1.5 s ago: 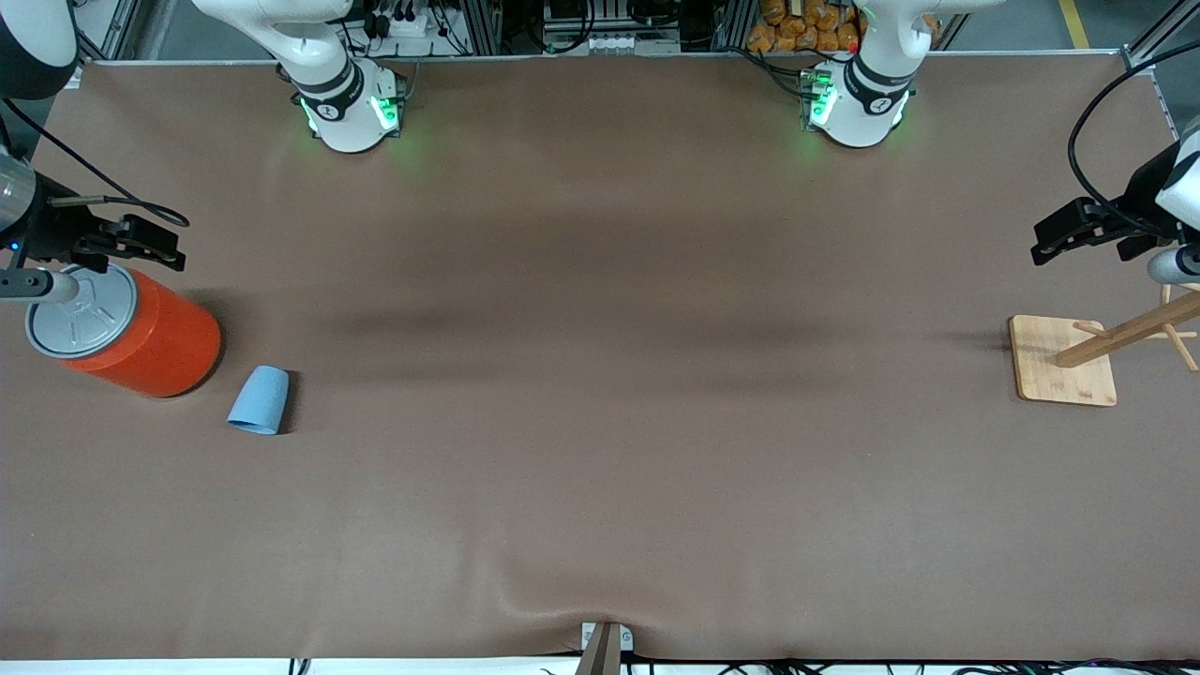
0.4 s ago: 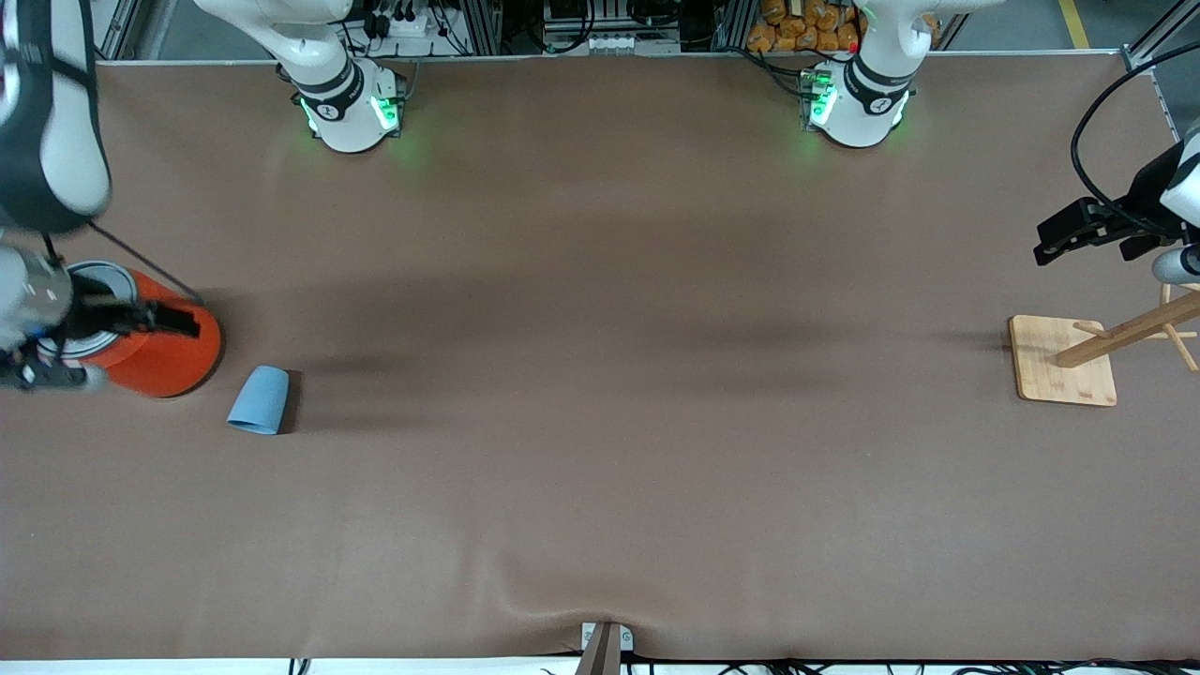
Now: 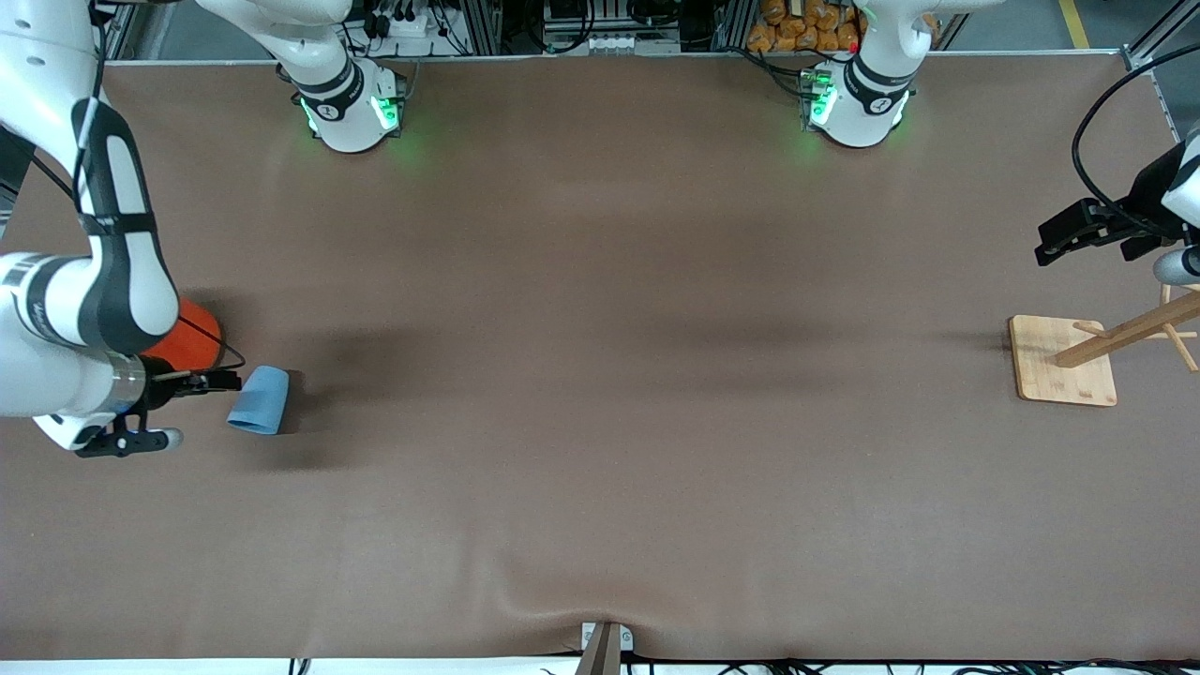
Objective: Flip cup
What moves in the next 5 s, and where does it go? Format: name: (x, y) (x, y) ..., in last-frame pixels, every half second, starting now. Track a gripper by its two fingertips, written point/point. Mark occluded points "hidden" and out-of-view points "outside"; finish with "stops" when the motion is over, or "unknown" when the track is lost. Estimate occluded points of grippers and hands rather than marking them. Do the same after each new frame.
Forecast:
blue cup: (261, 399) (261, 399) (261, 399) (274, 399) (315, 398) (389, 390) (466, 379) (503, 374) (534, 369) stops
robot's left gripper: (1042, 260)/(1121, 254) (1039, 261)/(1118, 255) (1038, 262)/(1117, 256) (1036, 263)/(1114, 258) (1036, 263)/(1115, 257) (1036, 264)/(1114, 258) (1036, 264)/(1114, 258) (1036, 264)/(1114, 258) (1034, 266)/(1112, 260) (1032, 266)/(1109, 260) (971, 272)/(1036, 273)
robot's right gripper: (187, 386)/(239, 381) (224, 379)/(271, 375) (244, 385)/(287, 382) (254, 381)/(289, 375) (279, 390)/(307, 364) (372, 393)/(389, 356) (470, 385)/(479, 345) (513, 384)/(515, 346) (519, 391)/(518, 342) (505, 396)/(506, 347) (477, 398)/(495, 346)

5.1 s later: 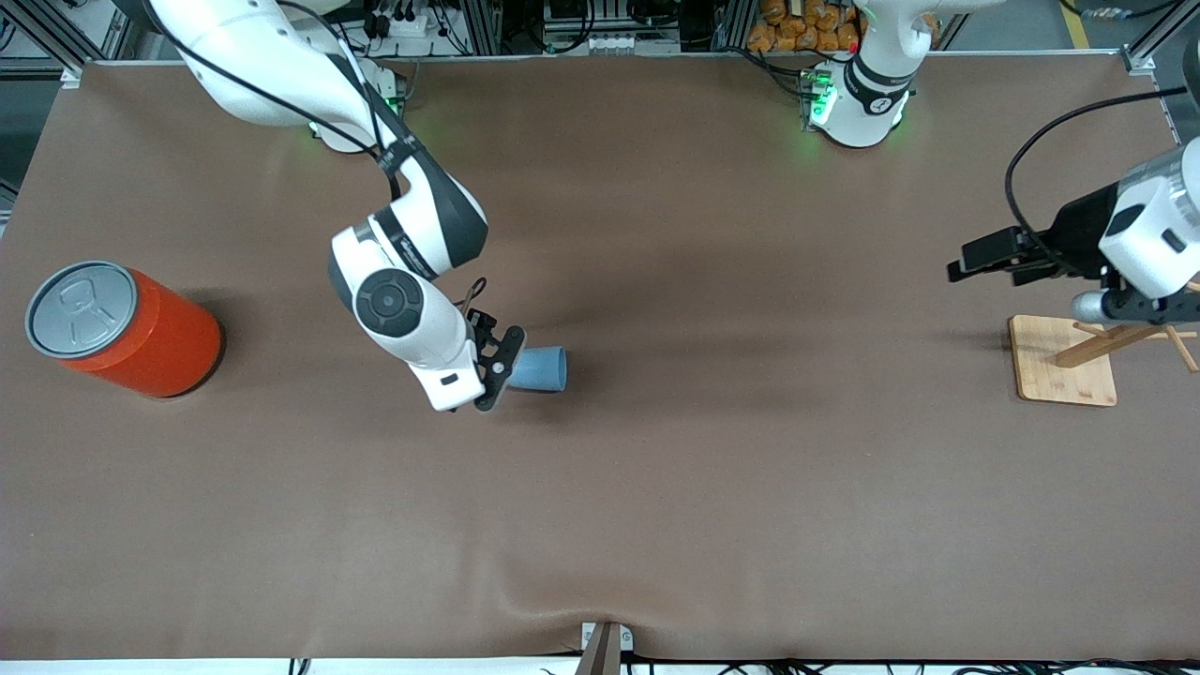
robot's left gripper: (949, 276)/(1007, 279) (877, 305)/(923, 308) (790, 318)/(831, 321) (745, 345)/(775, 349) (655, 367)/(683, 370) (605, 374)/(629, 374) (567, 369)/(592, 368) (547, 368)/(570, 367) (535, 371)/(557, 371) (537, 372)/(543, 372) (539, 376)/(540, 376)
robot's right gripper: (467, 395)/(492, 345) (358, 375)/(416, 344) (149, 321)/(219, 309) (56, 252)/(127, 247) (14, 223)/(86, 226) outside/(70, 220) outside/(73, 221) (4, 195)/(79, 204) (4, 182)/(78, 189) outside/(38, 172) outside/(50, 172)

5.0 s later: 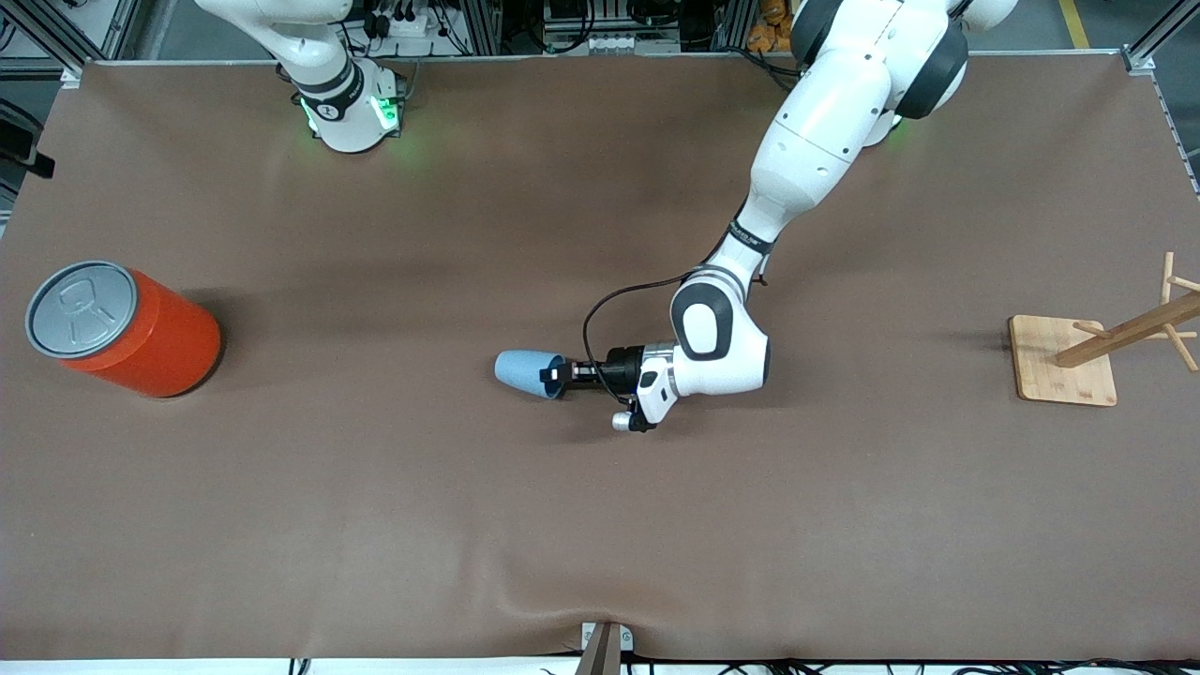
blue cup: (529, 373) (544, 375) (576, 377) (680, 378) (816, 385) (887, 390) (906, 388) (883, 378) (877, 371) stops
robot's left gripper: (540, 376)/(541, 376) (534, 371)/(536, 371) (577, 383)/(579, 383) (673, 375)/(675, 375) (807, 382)/(810, 383) (885, 392)/(888, 392) (899, 391)/(901, 391) (889, 383)/(894, 383) (871, 385)/(902, 386) (870, 387)/(927, 389) (892, 389)/(952, 390)
robot's right gripper: outside/(50, 167) outside/(74, 221) (39, 218)/(111, 228) (48, 187)/(121, 197) (22, 153)/(100, 163) (30, 150)/(110, 158) (49, 151)/(129, 157) (44, 152)/(124, 159) (41, 155)/(119, 164) (42, 167)/(118, 178) (43, 185)/(117, 196)

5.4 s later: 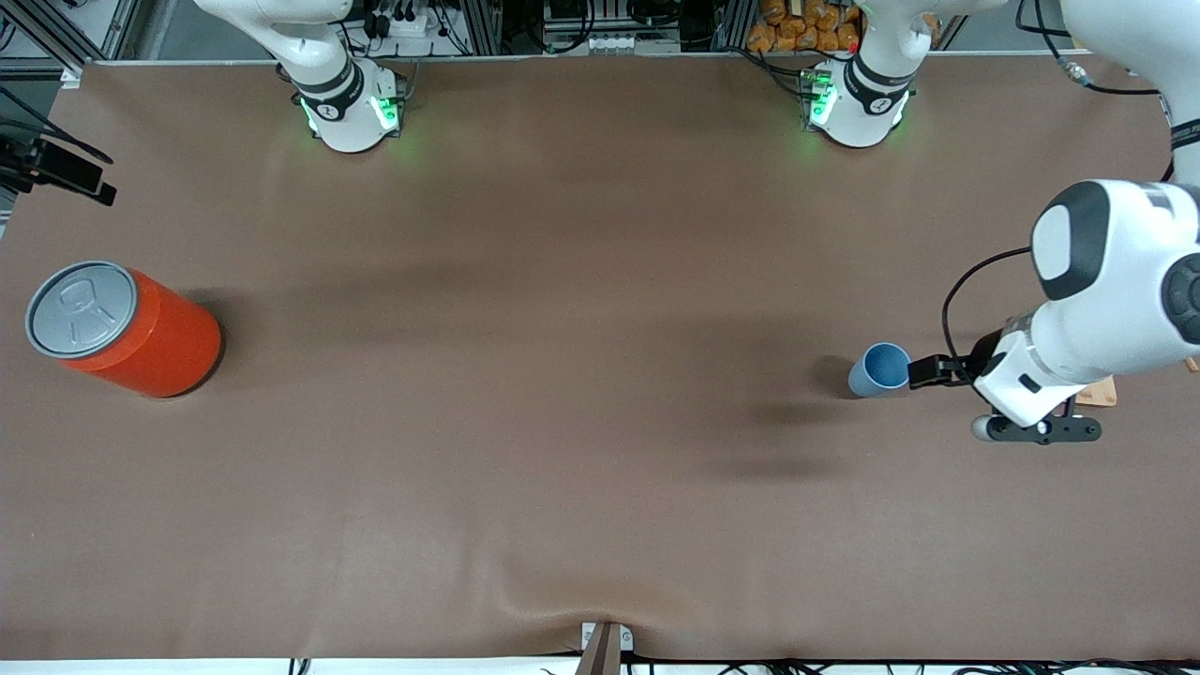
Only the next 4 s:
robot's left gripper: (914, 384)/(976, 385) (958, 351)/(1028, 352) (1030, 216)/(1114, 217) (1037, 228)/(1117, 227) (1045, 229)/(1125, 227) (1039, 237)/(1118, 234) stops

